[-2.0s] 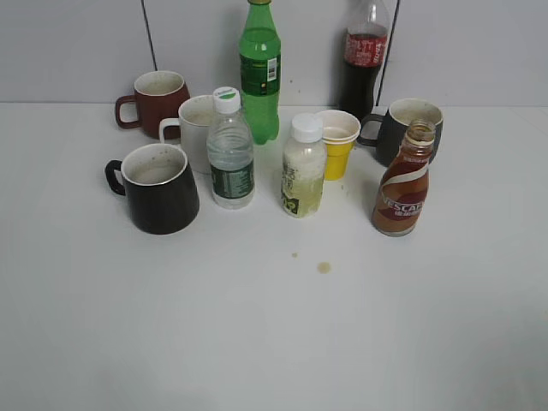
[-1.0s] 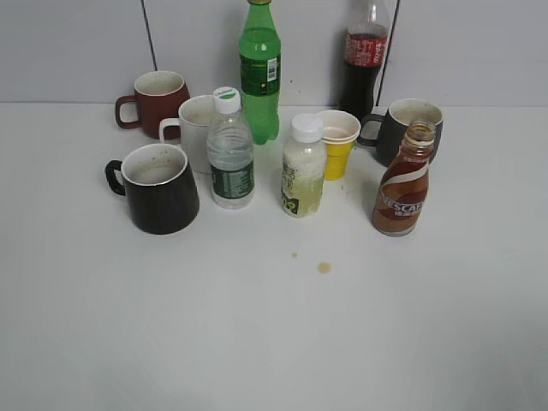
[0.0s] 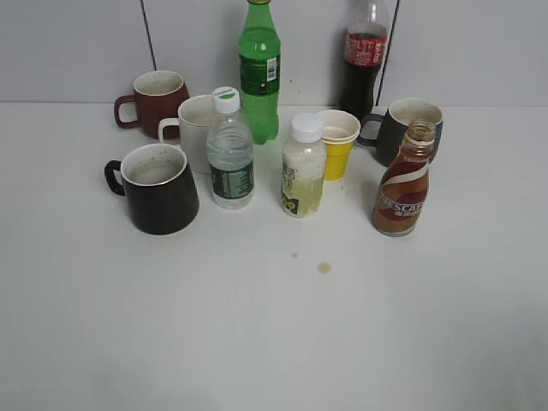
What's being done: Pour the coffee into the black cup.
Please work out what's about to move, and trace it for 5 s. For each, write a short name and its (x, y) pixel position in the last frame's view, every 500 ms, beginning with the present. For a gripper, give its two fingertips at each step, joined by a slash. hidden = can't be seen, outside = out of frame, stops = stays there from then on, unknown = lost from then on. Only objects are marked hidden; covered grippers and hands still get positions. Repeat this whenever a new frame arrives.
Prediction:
black mug with white interior: (157, 188) (157, 188) (157, 188) (157, 188) (157, 188) (157, 188) (157, 188) (159, 187) (167, 182) (156, 171) (162, 174)
robot's left gripper: outside outside outside/(12, 94) (15, 143)/(39, 145) (60, 164)/(76, 170) (94, 177)/(116, 187) (103, 169)/(123, 176) (108, 165)/(127, 173) (140, 156)/(153, 162) (140, 150)/(143, 151) (135, 138)/(138, 139)
robot's right gripper: outside outside outside (498, 111)/outside (457, 177)/(502, 168) (449, 181)/(493, 171) (447, 182)/(492, 171) (446, 182)/(491, 171) (444, 185)/(487, 173) (399, 223)/(442, 207) (377, 198)/(416, 184)

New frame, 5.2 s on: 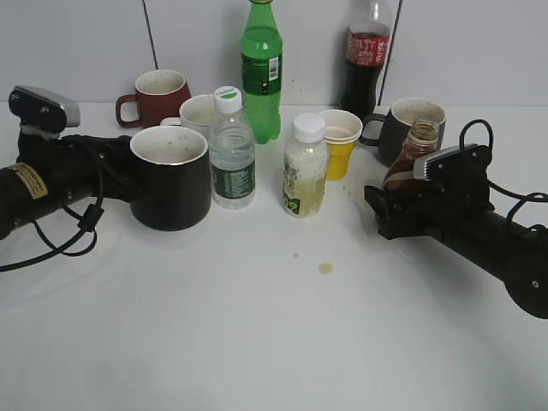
black mug with white interior: (169, 178) (221, 194) (264, 198) (286, 191) (293, 197) (295, 203) (295, 203) (295, 203) (295, 203) (295, 203) (268, 184)
brown Nescafe coffee bottle: (407, 180) (401, 156) (384, 117) (368, 106) (361, 104) (359, 99) (358, 96) (357, 94) (357, 92) (356, 88) (378, 89)
robot's left gripper: (144, 144)/(147, 145) (198, 157)/(201, 158) (246, 148)/(249, 150) (260, 142)/(263, 145) (275, 147)/(277, 149) (277, 148)/(280, 151) (278, 147)/(280, 149) (278, 147)/(280, 149) (277, 147)/(280, 150) (277, 147)/(280, 150) (277, 142)/(280, 144)
robot's right gripper: (370, 194)/(406, 180) (370, 193)/(400, 180) (347, 129)/(375, 95) (342, 118)/(357, 76) (346, 111)/(355, 68) (352, 100)/(359, 58) (353, 97)/(359, 55) (353, 88)/(359, 45) (354, 86)/(359, 44) (353, 87)/(359, 44) (349, 89)/(364, 45)

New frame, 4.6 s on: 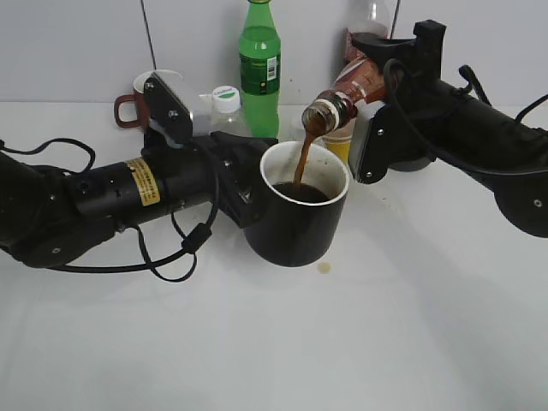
black mug with white interior: (295, 203) (257, 176) (219, 149) (145, 147) (143, 185) (151, 178) (151, 174) stops
brown Nescafe coffee bottle: (356, 86) (387, 91) (418, 95) (434, 154) (437, 167) (436, 166) (433, 165) (415, 173) (408, 179) stops
robot's left gripper: (277, 147)/(280, 150) (273, 137)/(276, 139) (191, 106)/(195, 107) (86, 116)/(91, 116) (100, 165)/(104, 165) (109, 159)/(113, 159) (89, 161)/(110, 162) (80, 165)/(102, 166) (64, 142)/(88, 142) (24, 139)/(50, 145) outside
robot's right gripper: (352, 87)/(360, 44) (353, 86)/(375, 44) (386, 108)/(426, 91) (403, 181)/(441, 174) (401, 184)/(439, 178) (401, 184)/(439, 177) (401, 184)/(439, 177) (380, 192)/(415, 185) (382, 197)/(424, 189) (411, 215)/(458, 206) (515, 282)/outside

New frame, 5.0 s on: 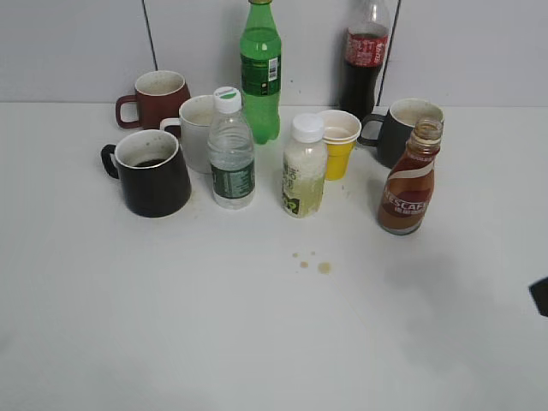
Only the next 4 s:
robot's right gripper: (530, 288)/outside outside outside outside outside outside stops

